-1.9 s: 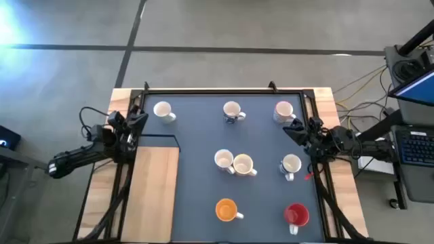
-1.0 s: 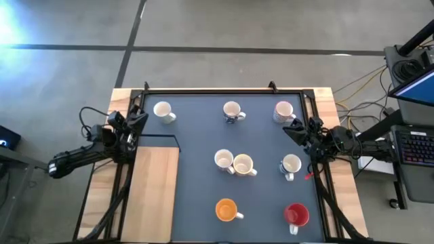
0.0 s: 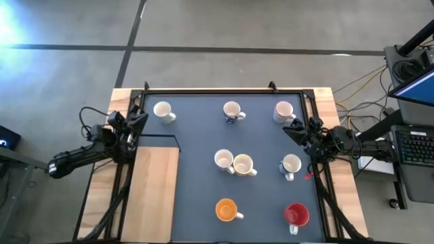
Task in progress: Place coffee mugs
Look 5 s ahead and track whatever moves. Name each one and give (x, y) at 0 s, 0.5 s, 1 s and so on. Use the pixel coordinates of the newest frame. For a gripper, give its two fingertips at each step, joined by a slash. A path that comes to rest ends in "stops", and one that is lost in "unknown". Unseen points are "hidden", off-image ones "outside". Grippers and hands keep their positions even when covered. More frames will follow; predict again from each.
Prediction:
robot's left gripper: (148, 115)/(148, 115) (148, 115)/(148, 115) (148, 115)/(148, 115) (148, 115)/(148, 115) (147, 111)/(147, 111) (158, 107)/(158, 107) (158, 111)/(158, 111) (161, 111)/(164, 113) (159, 112)/(164, 116) (163, 115)/(167, 119) (166, 116)/(167, 117)

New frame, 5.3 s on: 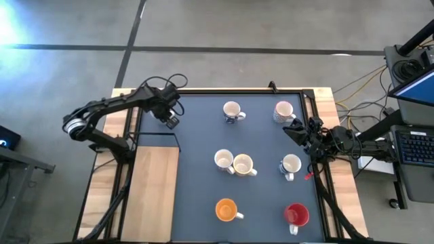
tall white mug: (160, 110) (168, 106) (184, 116) (191, 142) (173, 167) (151, 184) (143, 194) (138, 205) (133, 216) (131, 221) (131, 224)
robot's left gripper: (166, 116)/(166, 117) (170, 114)/(170, 114) (184, 121)/(184, 122) (187, 151)/(187, 151) (167, 178)/(167, 178) (149, 183)/(149, 183) (139, 201)/(139, 202) (136, 216)/(135, 217) (130, 230)/(130, 231) (122, 233)/(121, 233) (123, 235)/(123, 236)

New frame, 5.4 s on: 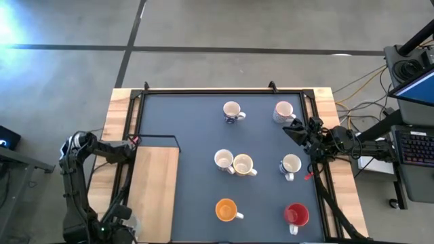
robot's left gripper: (123, 239)/(123, 240) (123, 237)/(122, 241) (120, 239)/(119, 243) (134, 222)/(133, 226) (146, 214)/(145, 217) (174, 206)/(172, 209) (197, 196)/(197, 199) (212, 199)/(213, 203) (216, 197)/(220, 206) stops

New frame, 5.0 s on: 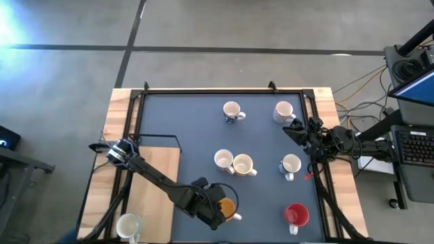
mug with orange interior: (226, 209) (218, 210) (204, 210) (176, 213) (159, 219) (155, 223) (155, 224) (155, 226) (155, 228) stops
robot's left gripper: (219, 198)/(221, 202) (216, 201)/(216, 201) (202, 198)/(202, 198) (173, 198)/(173, 198) (155, 207)/(155, 207) (154, 214)/(154, 214) (152, 216)/(153, 216) (151, 216)/(152, 217) (151, 218)/(152, 220) (151, 220)/(151, 221) (148, 220)/(149, 223)

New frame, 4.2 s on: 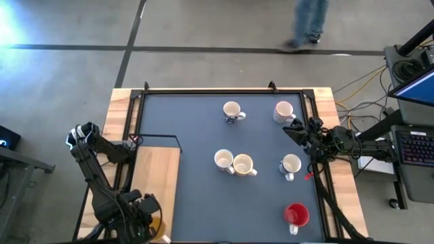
robot's left gripper: (151, 219)/(151, 220) (149, 220)/(151, 223) (148, 218)/(149, 221) (144, 208)/(145, 211) (131, 204)/(132, 208) (128, 210)/(129, 213) (128, 211)/(130, 214) (143, 198)/(144, 201) (168, 188)/(168, 192) (172, 174)/(172, 178) (155, 125)/(156, 129)
robot's right gripper: (284, 131)/(282, 129) (284, 131)/(282, 129) (284, 131)/(282, 129) (284, 131)/(282, 129) (284, 131)/(282, 129) (284, 131)/(282, 129) (284, 131)/(282, 129) (284, 131)/(282, 129) (284, 131)/(282, 129) (284, 130)/(282, 128) (288, 112)/(288, 111)

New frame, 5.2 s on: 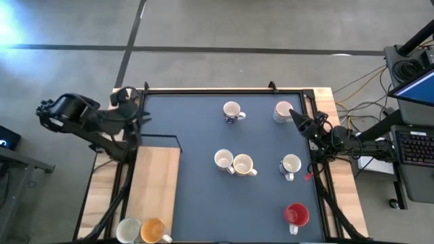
white patterned mug: (224, 161) (224, 161) (224, 161) (224, 161) (224, 161) (224, 161) (224, 161) (224, 161) (220, 159) (214, 153) (212, 148)
robot's left gripper: (150, 113)/(151, 117) (148, 108)/(149, 111) (149, 109)/(150, 112) (150, 114)/(151, 116) (146, 115)/(147, 117) (145, 120)/(147, 122) (142, 119)/(144, 121) stops
robot's right gripper: (289, 111)/(289, 111) (279, 112)/(280, 112) (267, 128)/(269, 128) (250, 140)/(252, 138) (235, 142)/(237, 141) (226, 149)/(229, 147) (224, 150)/(226, 147) (222, 152)/(223, 150) (221, 153)/(221, 153) (219, 142)/(219, 142) (217, 142)/(217, 142)

